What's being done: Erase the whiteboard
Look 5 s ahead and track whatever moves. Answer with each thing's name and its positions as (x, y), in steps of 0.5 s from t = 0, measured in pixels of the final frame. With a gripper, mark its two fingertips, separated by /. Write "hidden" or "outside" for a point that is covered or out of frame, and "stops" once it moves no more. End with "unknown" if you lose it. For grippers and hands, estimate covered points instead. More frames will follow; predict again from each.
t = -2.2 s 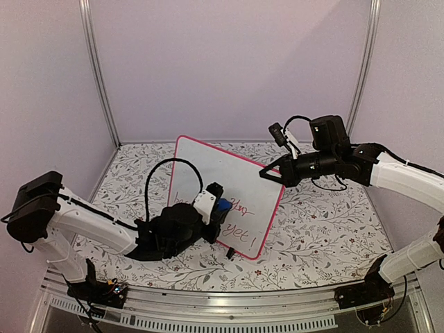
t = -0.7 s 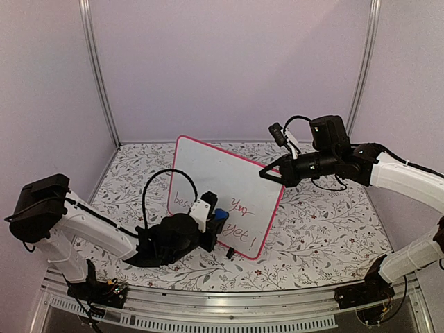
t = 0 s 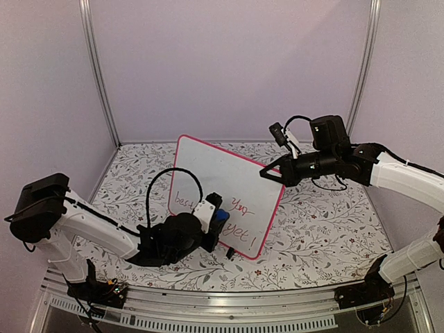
blue whiteboard eraser: (219, 221) (225, 216) (228, 210) (231, 205) (227, 210) (221, 219) (220, 220) (228, 211) (233, 205) (233, 208) (232, 214)
robot's left gripper: (219, 218)/(223, 221) (223, 212)/(228, 215) (225, 207)/(230, 210) (229, 199)/(234, 202) (223, 208)/(228, 211) (219, 215)/(223, 218) (218, 218)/(222, 221) (231, 201)/(235, 204) (234, 200)/(238, 202) (232, 207)/(237, 210) (231, 211)/(235, 214)

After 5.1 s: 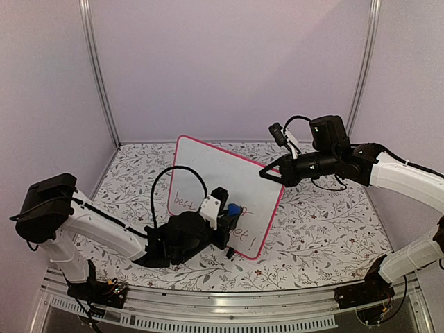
blue whiteboard eraser: (232, 216) (230, 221) (228, 225) (228, 226) (232, 223) (235, 219) (236, 217) (235, 215) (235, 214) (234, 218) (230, 224)
robot's left gripper: (230, 213)/(235, 215) (229, 217)/(234, 219) (227, 222)/(232, 225) (226, 224)/(230, 226) (231, 218)/(235, 221) (233, 214)/(238, 217) (235, 209)/(240, 213) (235, 207)/(240, 210) (233, 209)/(238, 212) (232, 214)/(236, 217) (228, 221)/(233, 224)

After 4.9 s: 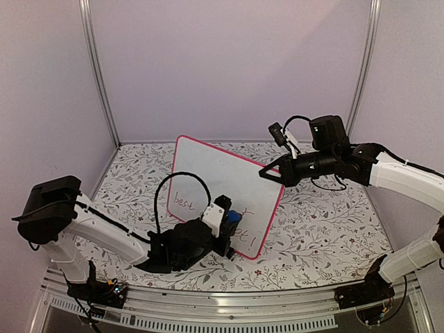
blue whiteboard eraser: (231, 223) (228, 229) (235, 224) (240, 219) (240, 218) (238, 221) (234, 226) (231, 230) (241, 223) stops
robot's left gripper: (229, 219)/(234, 222) (227, 226)/(231, 229) (235, 219)/(239, 222) (239, 213)/(243, 217) (240, 212)/(245, 215) (235, 217)/(240, 221) (231, 225)/(236, 228) (230, 226)/(235, 229) (241, 217)/(246, 220) (245, 213)/(249, 217) (240, 218)/(245, 221)

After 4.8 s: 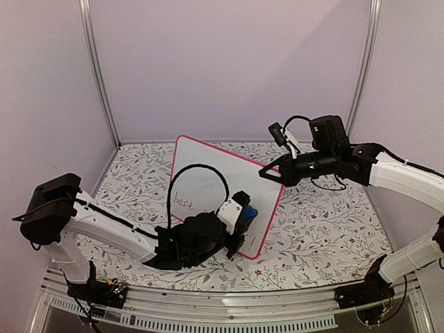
blue whiteboard eraser: (246, 219) (241, 223) (242, 223) (246, 219) (246, 221) (235, 229) (206, 207) (172, 188) (165, 194) (170, 195) (172, 197)
robot's left gripper: (244, 214)/(249, 217) (239, 219)/(244, 222) (240, 219)/(245, 222) (245, 212)/(250, 216) (244, 215)/(249, 218) (233, 229)/(238, 233) (207, 200)/(212, 203) (165, 187)/(170, 188) (163, 190)/(167, 191) (168, 194)/(172, 195) (169, 195)/(173, 195)

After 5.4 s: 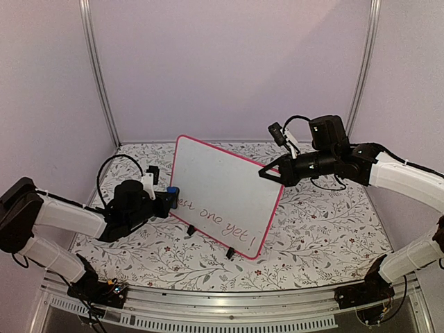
blue whiteboard eraser: (173, 198) (172, 201) (171, 205) (171, 213) (170, 214) (171, 197) (171, 205) (171, 213) (173, 210) (176, 197) (175, 208)
robot's left gripper: (171, 195)/(174, 195) (170, 198)/(174, 198) (170, 202)/(174, 202) (170, 210)/(173, 210) (168, 215)/(172, 215) (169, 191)/(173, 191) (169, 204)/(173, 204) (169, 214)/(173, 214) (171, 203)/(174, 203) (175, 193)/(178, 193) (174, 206)/(178, 206)

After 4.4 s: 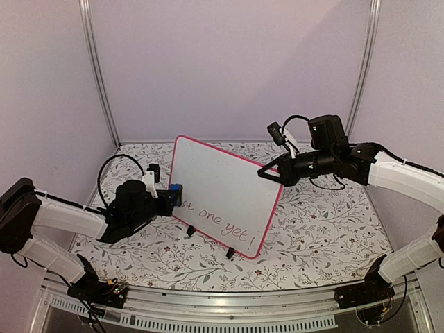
blue whiteboard eraser: (176, 195) (175, 207) (176, 212) (176, 222) (176, 198) (177, 207) (178, 218) (179, 210) (180, 210) (180, 214) (180, 219)
robot's left gripper: (174, 193)/(178, 193) (174, 205)/(178, 205) (175, 210)/(179, 210) (174, 220)/(178, 220) (173, 195)/(177, 195) (177, 204)/(180, 204) (178, 219)/(181, 219) (178, 209)/(181, 210) (179, 202)/(183, 202) (179, 214)/(182, 214) (178, 217)/(182, 218)

